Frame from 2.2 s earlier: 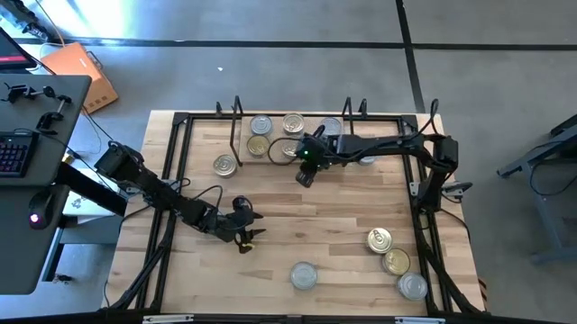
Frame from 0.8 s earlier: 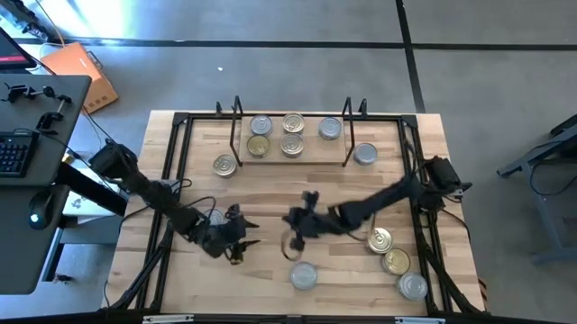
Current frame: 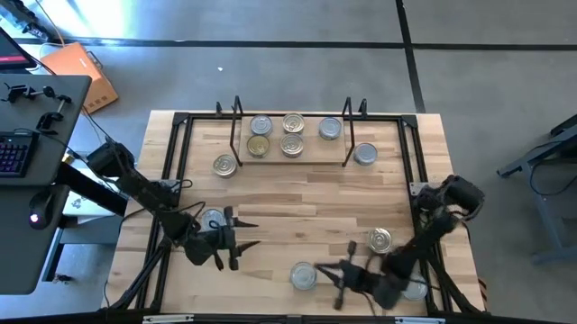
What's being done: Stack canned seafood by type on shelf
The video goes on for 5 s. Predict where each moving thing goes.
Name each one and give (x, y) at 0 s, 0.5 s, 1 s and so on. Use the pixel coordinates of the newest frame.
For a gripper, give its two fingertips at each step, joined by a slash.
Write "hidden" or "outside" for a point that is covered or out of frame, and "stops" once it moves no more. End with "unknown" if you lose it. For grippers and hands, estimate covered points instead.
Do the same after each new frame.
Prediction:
silver can with grey lid: (412, 286) hidden hidden hidden (384, 293) hidden hidden (347, 253) (322, 225) (306, 216) (305, 216)
robot's left gripper: (259, 226)/(261, 240) (262, 221)/(264, 234) (262, 221)/(264, 234) (261, 221)/(264, 234) (261, 221)/(264, 234) (262, 222)/(264, 236) (262, 222)/(264, 236) (262, 223)/(264, 236) (270, 218)/(272, 231) (277, 205)/(278, 218) (285, 201)/(287, 213)
robot's right gripper: (315, 266)/(315, 265) (358, 296)/(358, 296) (406, 293)/(406, 293) (402, 296)/(402, 296) (370, 278)/(370, 278) (376, 293)/(376, 293) (382, 289)/(382, 289) (348, 243)/(348, 243) (327, 218)/(327, 218) (306, 221)/(306, 221) (322, 227)/(323, 225)

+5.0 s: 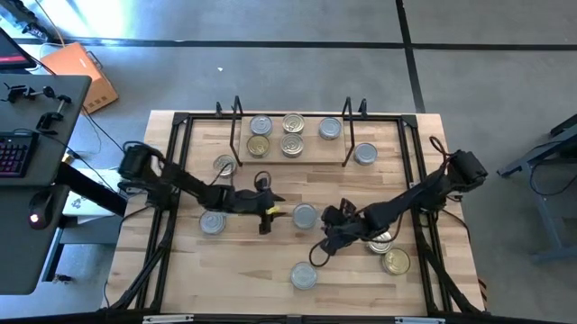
silver can with grey lid: (305, 216) (312, 217) (314, 218) (315, 219) (317, 219) (317, 216) (317, 213) stops
robot's left gripper: (285, 201)/(287, 213) (301, 218)/(300, 229) (303, 220)/(301, 232) (304, 221)/(301, 234) (306, 227)/(300, 237) (310, 223)/(305, 234) stops
robot's right gripper: (322, 227)/(323, 225) (323, 223)/(329, 213) (329, 226)/(334, 216) (320, 216)/(322, 214) (323, 211)/(323, 211) (321, 210)/(321, 210) (323, 205)/(323, 205) (323, 202)/(323, 202) (317, 202)/(317, 202) (325, 201)/(325, 201) (330, 201)/(330, 201)

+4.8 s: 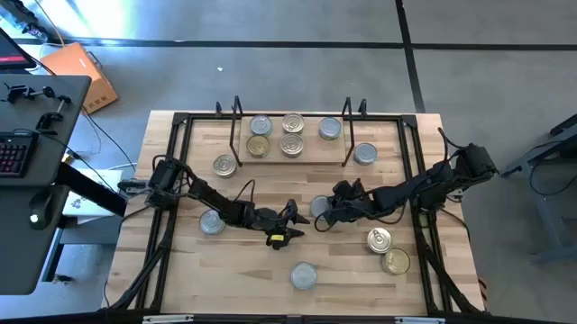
silver can with grey lid: (322, 208) (318, 214) (315, 220) (312, 220) (310, 218) (309, 218) (308, 219) (311, 210) (323, 170) (328, 154) (329, 151)
robot's left gripper: (310, 223)/(305, 233) (310, 223)/(305, 233) (310, 224)/(305, 235) (310, 224)/(305, 235) (310, 224)/(305, 235) (311, 215)/(307, 225) (309, 224)/(307, 229) (310, 215)/(308, 221) (325, 163)/(324, 169) (329, 156)/(327, 163) (327, 150)/(325, 158)
robot's right gripper: (330, 199)/(330, 199) (320, 211)/(320, 211) (320, 210)/(320, 210) (320, 210)/(320, 210) (321, 209)/(321, 209) (320, 210)/(320, 210) (319, 211)/(319, 211) (339, 214)/(339, 214) (339, 218)/(339, 218) stops

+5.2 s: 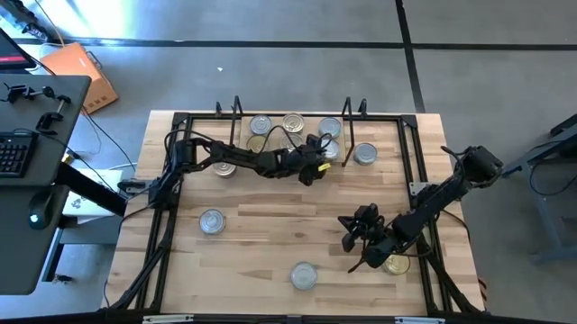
silver can with grey lid: (212, 221) (212, 221) (212, 221) (212, 221) hidden (212, 221) (213, 222) (222, 226) (243, 236) (245, 236) (255, 237)
robot's left gripper: (327, 150)/(324, 161) (327, 148)/(325, 162) (326, 146)/(325, 160) (313, 173)/(311, 188) (275, 212)/(274, 227) (230, 221)/(231, 234) (207, 215)/(210, 224) (232, 226)/(233, 232) (257, 232)/(257, 238) (232, 227)/(232, 232) (243, 227)/(245, 232)
robot's right gripper: (338, 218)/(338, 218) (338, 219)/(338, 219) (338, 220)/(338, 220) (331, 225)/(331, 225) (318, 227)/(318, 227) (301, 223)/(301, 223) (299, 220)/(299, 220) (299, 221)/(299, 221) (295, 228)/(295, 228) (262, 235)/(262, 235) (261, 228)/(261, 228)

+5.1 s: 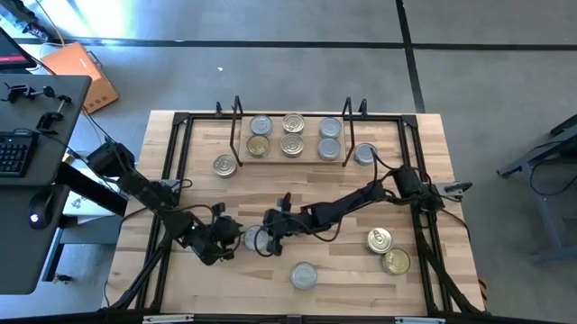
silver can with grey lid: (257, 238) (259, 234) (260, 234) (261, 232) (261, 230) (261, 230) (261, 228) stops
robot's left gripper: (243, 227)/(244, 232) (249, 236)/(248, 242) (253, 239)/(251, 247) (258, 233)/(254, 243) (258, 231)/(255, 240) (257, 231)/(253, 240) (257, 230)/(252, 242) (258, 226)/(253, 239) stops
robot's right gripper: (262, 229)/(262, 229) (267, 226)/(267, 226) (269, 226)/(269, 226) (270, 225)/(270, 225) (270, 223)/(270, 223) (270, 222)/(270, 222) (270, 222)/(270, 222) (271, 221)/(271, 221) (273, 219)/(273, 219) (273, 219)/(273, 219) (266, 216)/(266, 216)

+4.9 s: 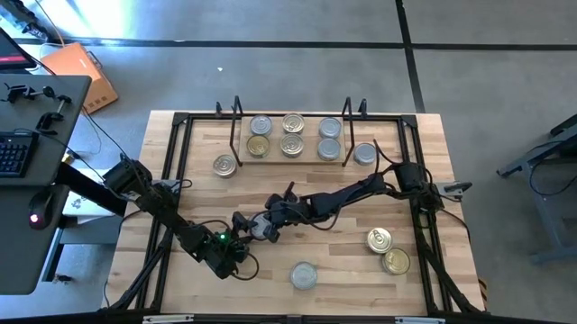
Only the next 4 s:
robot's left gripper: (258, 224)/(254, 237) (258, 224)/(254, 237) (258, 223)/(254, 236) (258, 223)/(254, 236) (258, 223)/(254, 236) (256, 221)/(252, 233) (252, 222)/(250, 235) (251, 220)/(250, 233) (248, 217)/(247, 231)

